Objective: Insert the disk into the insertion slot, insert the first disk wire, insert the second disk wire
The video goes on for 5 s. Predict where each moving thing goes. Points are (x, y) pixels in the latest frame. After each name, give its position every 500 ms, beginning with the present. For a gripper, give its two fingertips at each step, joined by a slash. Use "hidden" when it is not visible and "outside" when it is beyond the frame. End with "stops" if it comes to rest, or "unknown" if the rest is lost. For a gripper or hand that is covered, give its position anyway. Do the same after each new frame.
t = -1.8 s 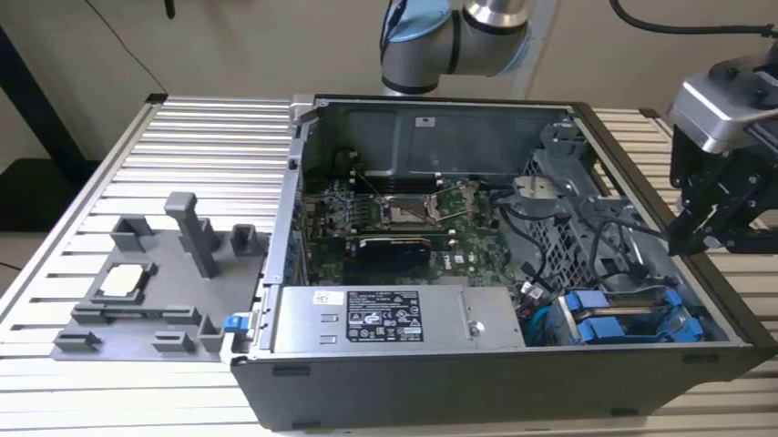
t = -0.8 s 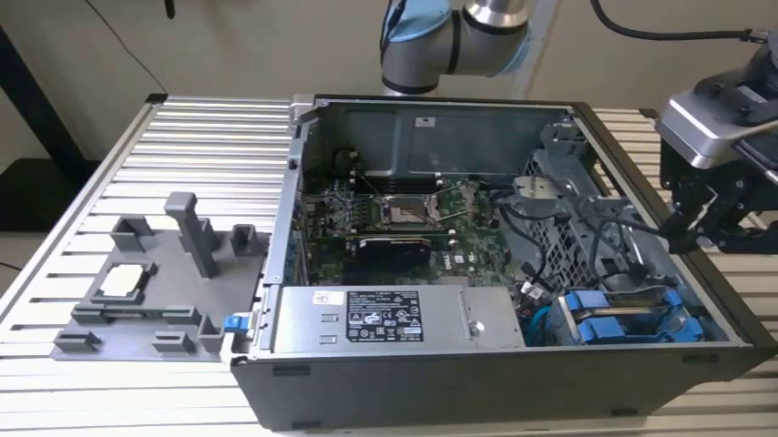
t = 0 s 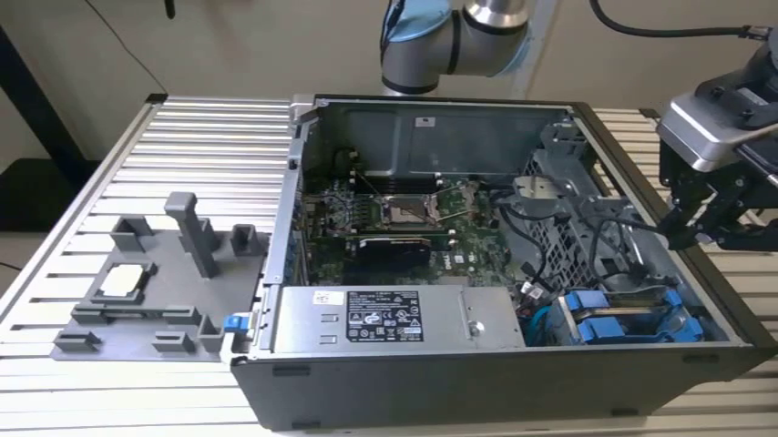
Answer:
gripper: (671, 225)/(685, 239) (673, 227)/(683, 237) (674, 228)/(682, 236) (674, 228)/(682, 236) (676, 227)/(684, 235) (684, 218)/(692, 226) (686, 216)/(694, 224) (686, 216)/(696, 225) (683, 209)/(699, 223) (681, 215)/(698, 229) (678, 219)/(695, 233)

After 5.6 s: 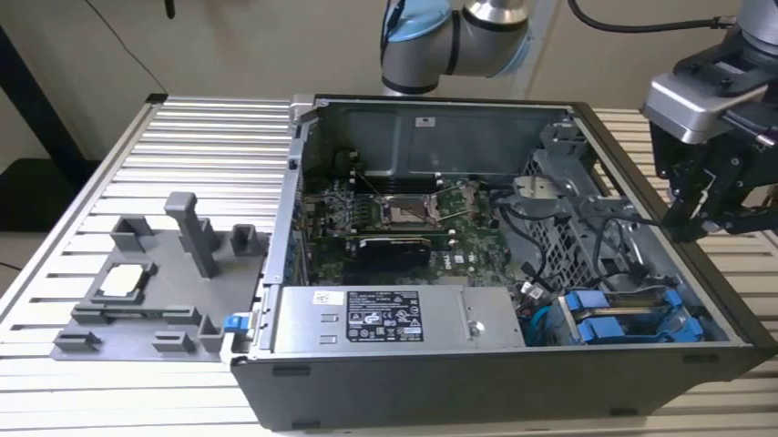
black disk cable with connector: (619, 218) (620, 223) (622, 227) (624, 232) (623, 232) (622, 232) (617, 233) (614, 234) stops
gripper: (676, 219)/(693, 233) (679, 223)/(691, 232) (682, 231)/(691, 239) (690, 250)/(699, 258) (688, 252)/(697, 260) (685, 252)/(694, 260) (678, 252)/(686, 260) (672, 256)/(681, 264) (665, 259)/(673, 267) (658, 249)/(665, 257) (663, 251)/(670, 260)

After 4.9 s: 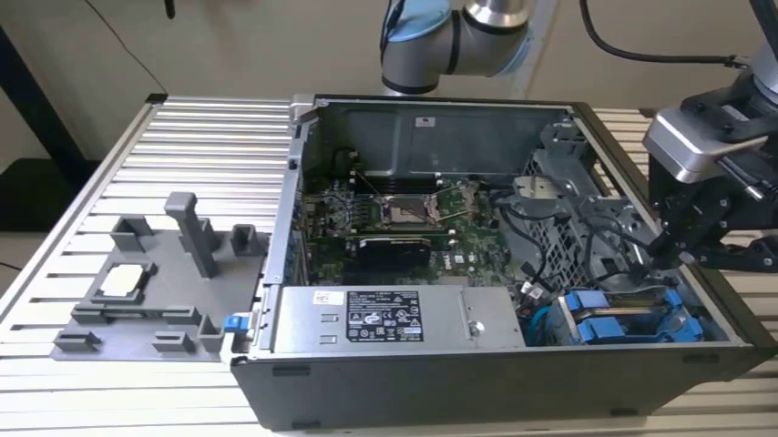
gripper: (662, 251)/(669, 259) (663, 255)/(670, 263) (660, 264)/(667, 272) (652, 270)/(659, 279) (649, 276)/(655, 284) (647, 279)/(653, 288) stops

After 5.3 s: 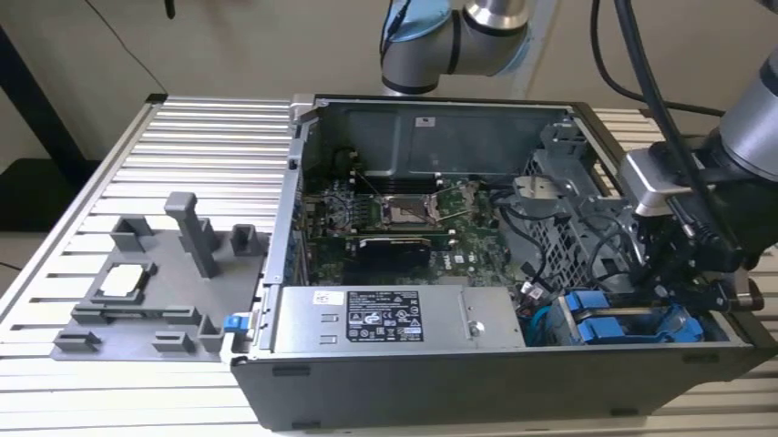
gripper: (645, 284)/(650, 292) (644, 286)/(648, 295) (642, 285)/(649, 297) (645, 280)/(654, 295) (648, 276)/(657, 292) (653, 269)/(662, 285) (662, 259)/(672, 274) (672, 246)/(682, 262) (664, 245)/(674, 261) (639, 242)/(648, 258) (615, 239)/(623, 255)

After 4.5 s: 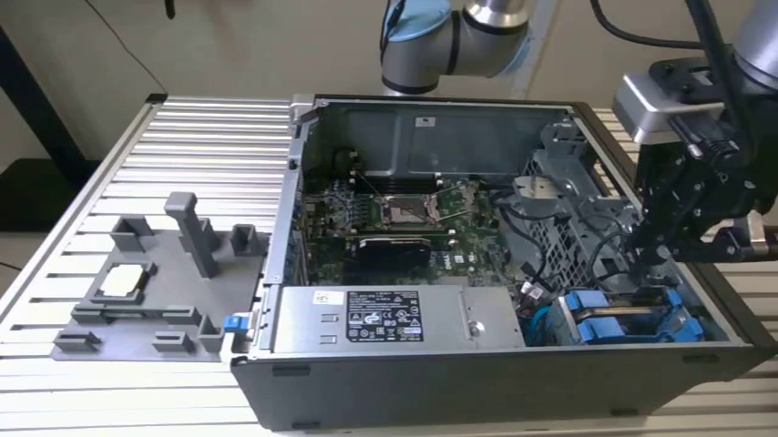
gripper: (639, 242)/(648, 258) (615, 239)/(623, 255) (600, 230)/(607, 245) (593, 223)/(600, 238) (585, 221)/(592, 236) (575, 216)/(581, 231) (568, 211)/(575, 226) (563, 209)/(569, 223) (559, 209)/(566, 224) stops

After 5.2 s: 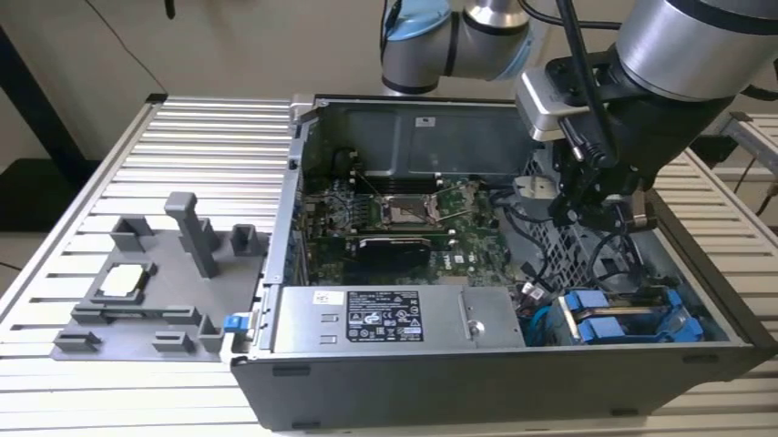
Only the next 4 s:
gripper: (561, 213)/(563, 219) (561, 214)/(563, 218) (561, 214)/(563, 218) (560, 212)/(564, 221) (560, 212)/(566, 224) (561, 215)/(565, 222) (562, 216)/(564, 221) (572, 220)/(575, 225) (583, 226)/(585, 230)

